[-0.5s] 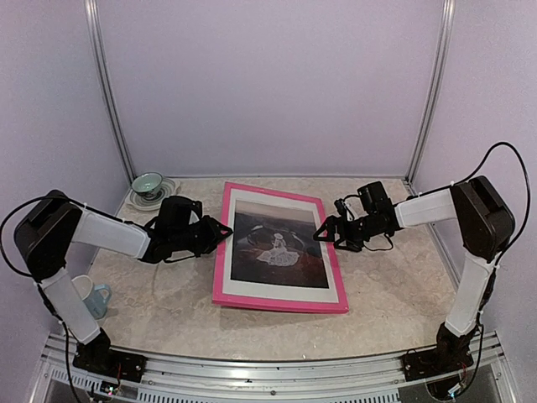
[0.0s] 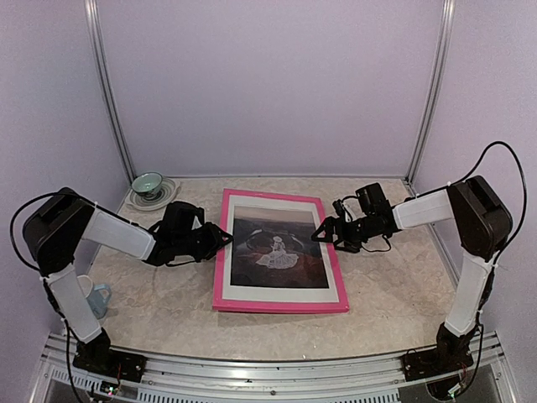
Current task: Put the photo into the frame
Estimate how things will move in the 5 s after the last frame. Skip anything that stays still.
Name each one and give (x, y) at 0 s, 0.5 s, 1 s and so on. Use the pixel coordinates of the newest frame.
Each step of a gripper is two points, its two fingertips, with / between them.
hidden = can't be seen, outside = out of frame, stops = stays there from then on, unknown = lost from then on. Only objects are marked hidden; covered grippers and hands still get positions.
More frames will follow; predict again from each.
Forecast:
robot's left gripper: (226, 245)/(233, 238) (225, 245)/(236, 235) (224, 244)/(241, 233) (222, 246)/(247, 234) (220, 241)/(249, 234) (219, 241)/(249, 236) (215, 238)/(245, 232) (219, 231)/(248, 224) (212, 224)/(240, 215) (156, 194)/(185, 182) (134, 203)/(165, 195)
robot's right gripper: (312, 239)/(331, 247) (310, 237)/(329, 245) (309, 237)/(328, 245) (308, 238)/(327, 245) (308, 238)/(327, 245) (308, 239)/(327, 245) (308, 239)/(327, 246) (307, 240)/(326, 246) (320, 239)/(344, 241) (364, 195)/(395, 191) (389, 188)/(422, 184)

